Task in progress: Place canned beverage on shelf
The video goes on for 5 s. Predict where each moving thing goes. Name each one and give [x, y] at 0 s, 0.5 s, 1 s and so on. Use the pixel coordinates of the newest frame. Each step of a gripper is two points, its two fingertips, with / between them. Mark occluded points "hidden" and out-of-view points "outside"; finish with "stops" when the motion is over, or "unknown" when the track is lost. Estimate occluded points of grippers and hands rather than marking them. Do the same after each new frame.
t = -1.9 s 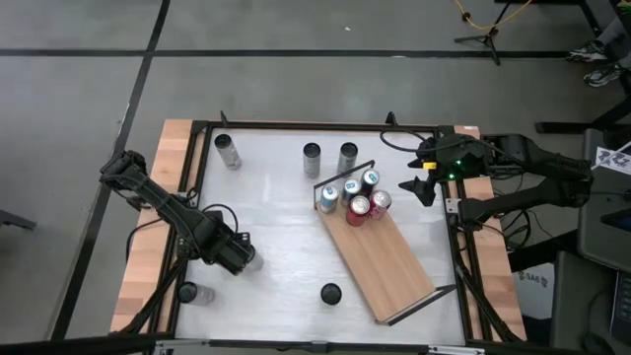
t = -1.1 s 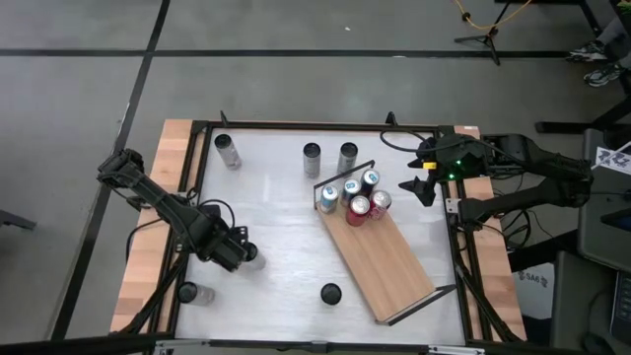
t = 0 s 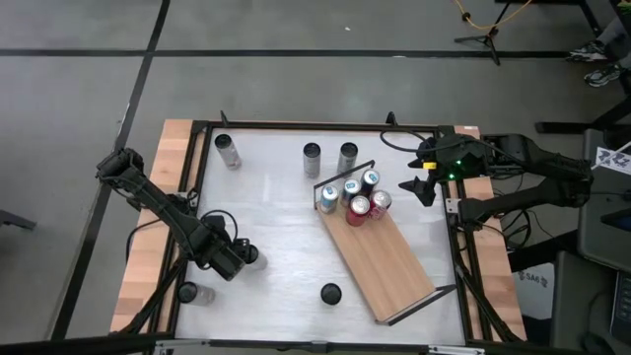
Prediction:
red soda can: hidden hidden hidden hidden hidden hidden [244, 223] [271, 204] [294, 203] [311, 222] [324, 230]
robot's left gripper: [208, 252]/[233, 252] [211, 254]/[236, 252] [212, 253]/[236, 252] [214, 254]/[234, 253] [215, 254]/[235, 253] [215, 241]/[234, 240] [225, 216]/[243, 219] [259, 195]/[273, 202] [276, 195]/[286, 205] [297, 215]/[302, 227] [315, 214]/[315, 233]

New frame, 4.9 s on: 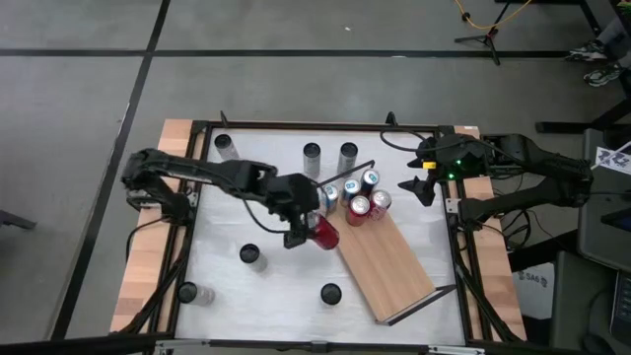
red soda can: [321, 231] [333, 228] [335, 224] stops
robot's left gripper: [313, 216]/[314, 234] [329, 213]/[325, 233] [331, 211]/[327, 230] [332, 207]/[329, 226] [332, 206]/[329, 226] [332, 205]/[329, 227] [335, 205]/[332, 227] [335, 205]/[333, 227] [338, 205]/[336, 226] stops

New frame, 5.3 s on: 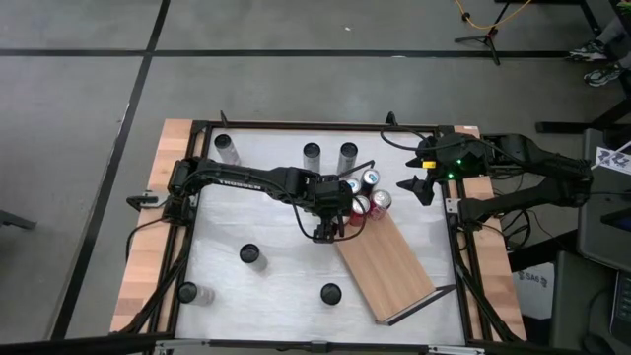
robot's left gripper: [340, 205]/[339, 226] [340, 207]/[338, 229] [340, 207]/[338, 229] [339, 205]/[338, 229] [335, 203]/[335, 229] [325, 219]/[326, 244] [328, 241]/[327, 265] [336, 231]/[337, 256] [336, 228]/[337, 252] [332, 217]/[334, 243] [294, 168]/[305, 192]

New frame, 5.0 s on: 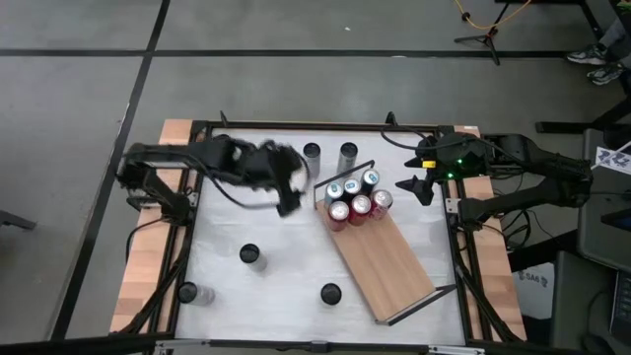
silver can with black top: [228, 152] [228, 152] [228, 152] [228, 152] [228, 152] [228, 152] [230, 153] [243, 163] [271, 179] hidden hidden
robot's left gripper: [294, 168]/[305, 192] [235, 128]/[257, 140] [217, 125]/[238, 134] [212, 141]/[233, 149] [214, 137]/[235, 143] [215, 144]/[236, 150] [219, 146]/[235, 151] [234, 156]/[246, 164] [263, 164]/[272, 175] [283, 200]/[289, 216] [286, 220]/[288, 237]

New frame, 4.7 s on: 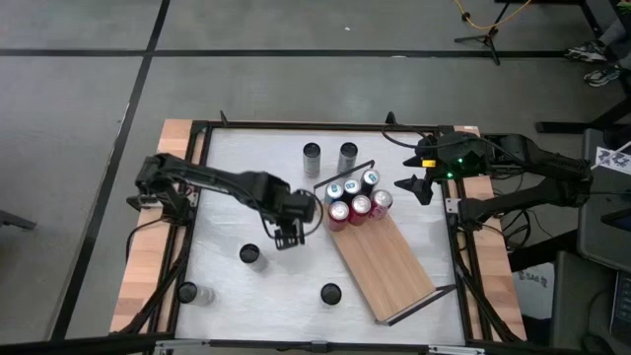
robot's left gripper: [286, 213]/[290, 229] [286, 221]/[288, 238] [286, 221]/[288, 238] [286, 218]/[289, 241] [283, 217]/[287, 239] [271, 213]/[280, 233] [249, 212]/[260, 234] [261, 219]/[274, 239] [269, 227]/[282, 244] [271, 227]/[285, 243] [276, 229]/[291, 245]

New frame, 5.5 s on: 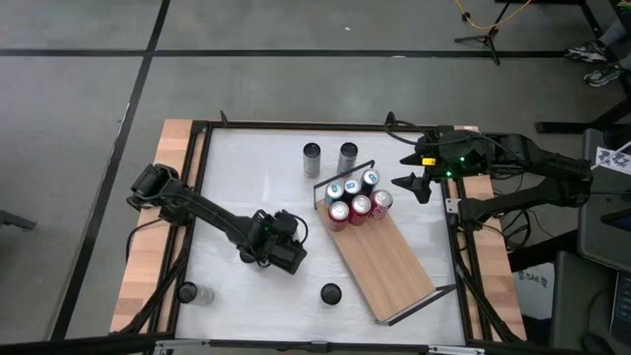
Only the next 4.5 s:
silver can with black top: hidden hidden [303, 241] [315, 237] [318, 233] [322, 230] [327, 229] hidden hidden hidden
robot's left gripper: [282, 226]/[298, 240] [286, 228]/[297, 238] [298, 231]/[308, 243] [311, 222]/[318, 238] [312, 216]/[319, 232] [320, 215]/[327, 231] [329, 215]/[336, 231] [335, 211]/[342, 227] [337, 207]/[346, 222] [338, 205]/[347, 221]
robot's right gripper: [392, 180]/[400, 162] [392, 181]/[400, 163] [386, 186]/[389, 166] [360, 193]/[359, 172] [345, 217]/[343, 191] [336, 237]/[335, 211] [333, 239]/[332, 214] [336, 239]/[336, 214] [339, 237]/[339, 212] [340, 231]/[340, 214]

